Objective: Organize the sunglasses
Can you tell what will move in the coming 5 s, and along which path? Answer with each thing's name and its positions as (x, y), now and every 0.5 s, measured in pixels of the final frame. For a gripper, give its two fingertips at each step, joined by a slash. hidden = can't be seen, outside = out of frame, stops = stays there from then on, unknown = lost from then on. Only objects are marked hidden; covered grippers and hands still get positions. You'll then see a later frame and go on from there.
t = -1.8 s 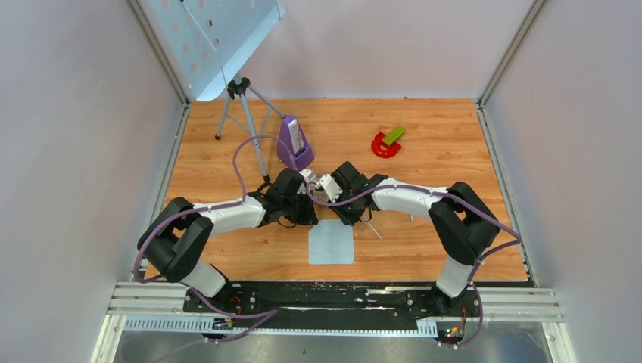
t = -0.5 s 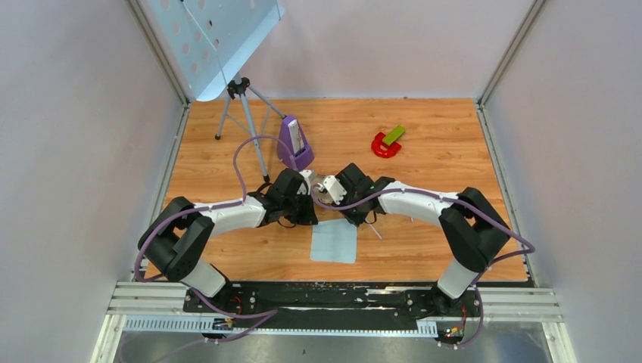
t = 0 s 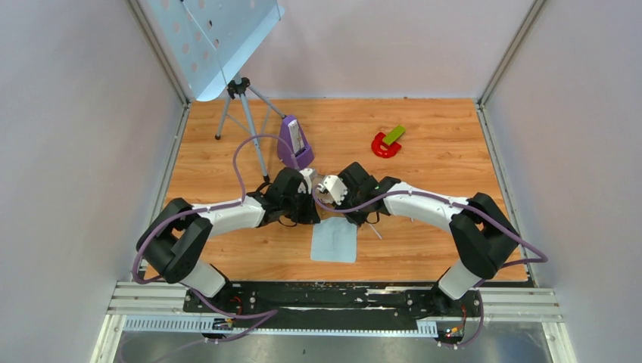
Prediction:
robot's left gripper: (320, 220)/(320, 220) (321, 220)/(321, 220) (317, 227)/(317, 227) (317, 227)/(317, 227) (317, 229)/(317, 229) (318, 230)/(318, 230) (317, 237)/(317, 237) (317, 240)/(317, 240) (315, 242)/(315, 242) stops
robot's right gripper: (349, 221)/(349, 221) (348, 226)/(348, 226) (351, 231)/(351, 231) (347, 239)/(347, 239) (349, 242)/(349, 242) (348, 246)/(348, 246) (350, 251)/(350, 251) (350, 253)/(350, 253) stops

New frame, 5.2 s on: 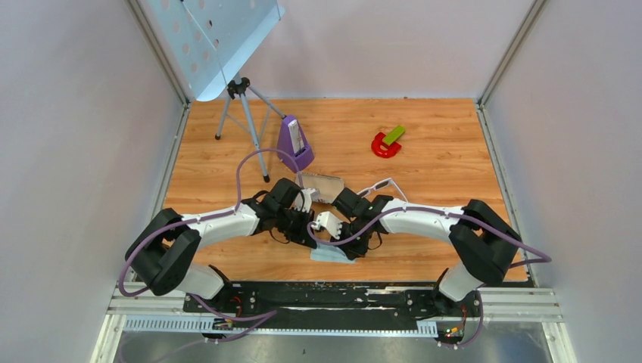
robot's left gripper: (315, 246)/(316, 246) (311, 246)/(315, 246) (304, 224)/(320, 231) (307, 223)/(317, 234) (309, 236)/(314, 242) (312, 240)/(314, 243) (314, 242)/(314, 242) (314, 242)/(314, 242) (314, 242)/(314, 242) (314, 241)/(314, 241) (310, 234)/(310, 234)
robot's right gripper: (349, 259)/(349, 258) (348, 265)/(348, 261) (358, 244)/(358, 241) (369, 224)/(370, 221) (369, 229)/(370, 226) (369, 230)/(370, 227) (363, 234)/(363, 231) (356, 245)/(355, 241) (355, 246)/(355, 242) (354, 244)/(354, 244) (351, 232)/(351, 232)

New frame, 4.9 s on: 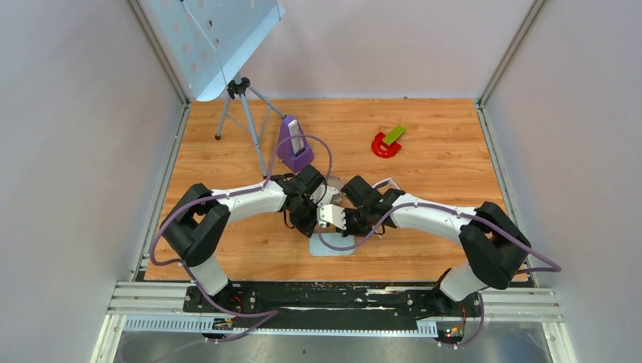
light blue cleaning cloth: (332, 245) (326, 225) (320, 206) (319, 200) (318, 195) stops
robot's left gripper: (311, 235)/(311, 235) (307, 221)/(307, 221) (302, 199)/(302, 199) (297, 190)/(297, 190) (300, 185)/(300, 185) (299, 187)/(299, 187) (299, 190)/(299, 190) (300, 191)/(300, 191) (300, 189)/(300, 189) (299, 188)/(303, 189) (297, 172)/(307, 176)
robot's right gripper: (352, 233)/(352, 233) (347, 218)/(347, 218) (338, 201)/(338, 201) (337, 193)/(337, 193) (339, 189)/(339, 189) (337, 191)/(337, 191) (338, 195)/(338, 195) (338, 196)/(338, 196) (338, 196)/(338, 196) (339, 196)/(339, 195) (338, 182)/(339, 180)

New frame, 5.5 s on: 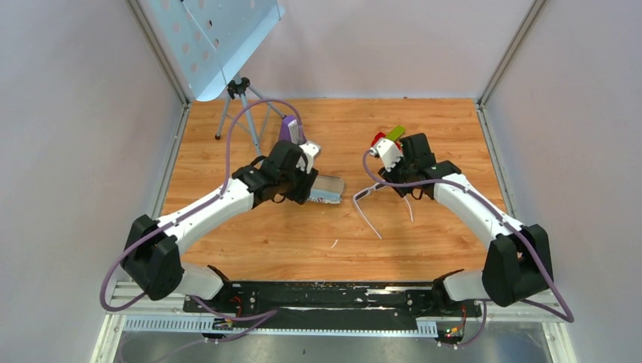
white-framed sunglasses: (381, 205) (381, 205) (381, 205) (383, 201) (381, 208) (378, 215) (377, 217) (378, 218) (378, 218) (375, 219) (368, 225)
robot's left gripper: (297, 187)/(309, 194) (305, 191)/(317, 200) (308, 193)/(321, 202) (309, 191)/(323, 200) (337, 187)/(350, 194) (351, 198)/(363, 198) (359, 197)/(370, 196) (364, 202)/(373, 201) (365, 202)/(372, 201) (364, 202)/(371, 202) (361, 206)/(368, 206)
robot's right gripper: (393, 188)/(400, 180) (401, 196)/(407, 190) (400, 194)/(403, 191) (400, 189)/(400, 189) (395, 188)/(395, 188) (389, 195)/(389, 195) (386, 197)/(386, 197) (386, 198)/(386, 198) (386, 197)/(386, 197) (372, 211)/(374, 204) (376, 219)/(378, 210)

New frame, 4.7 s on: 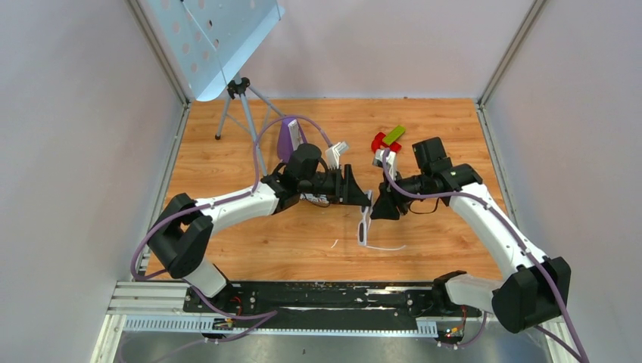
white-framed sunglasses: (373, 221) (366, 214) (364, 199) (365, 197) (363, 197) (360, 198) (358, 200) hidden hidden hidden hidden
robot's left gripper: (363, 203)/(370, 203) (358, 203)/(365, 203) (351, 178)/(358, 175) (350, 182)/(357, 178) (352, 185)/(358, 180) (354, 186)/(359, 181) (346, 185)/(352, 179) (325, 173)/(330, 163) (322, 168)/(324, 156) stops
robot's right gripper: (371, 216)/(373, 209) (386, 220)/(386, 218) (400, 239)/(400, 239) (390, 213)/(390, 212) (374, 202)/(375, 199) (365, 204)/(367, 200) (384, 188)/(392, 174) (372, 179)/(375, 158) (350, 190)/(347, 168) stops

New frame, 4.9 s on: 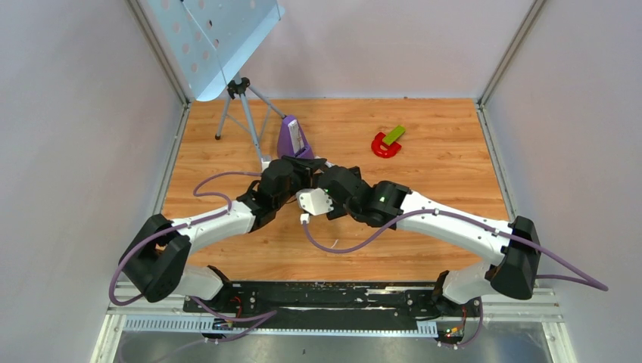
white-framed sunglasses: hidden hidden hidden (352, 175) (350, 165) (349, 162) (350, 162) (351, 159) (363, 141) (373, 161) (372, 165)
robot's left gripper: (323, 171)/(324, 159) (323, 173)/(324, 161) (327, 172)/(327, 160) (330, 165)/(329, 163) (328, 175)/(329, 166) (311, 191)/(320, 185) (294, 201)/(306, 198) (292, 207)/(303, 204) (293, 204)/(306, 201) (319, 175)/(332, 178) (349, 168)/(351, 169)
robot's right gripper: (350, 191)/(346, 171) (350, 187)/(347, 169) (352, 185)/(348, 168) (352, 174)/(351, 170) (378, 152)/(379, 147) (364, 161)/(368, 157) (352, 154)/(357, 151) (355, 153)/(355, 153) (367, 131)/(367, 131) (379, 151)/(379, 151) (378, 155)/(378, 155)

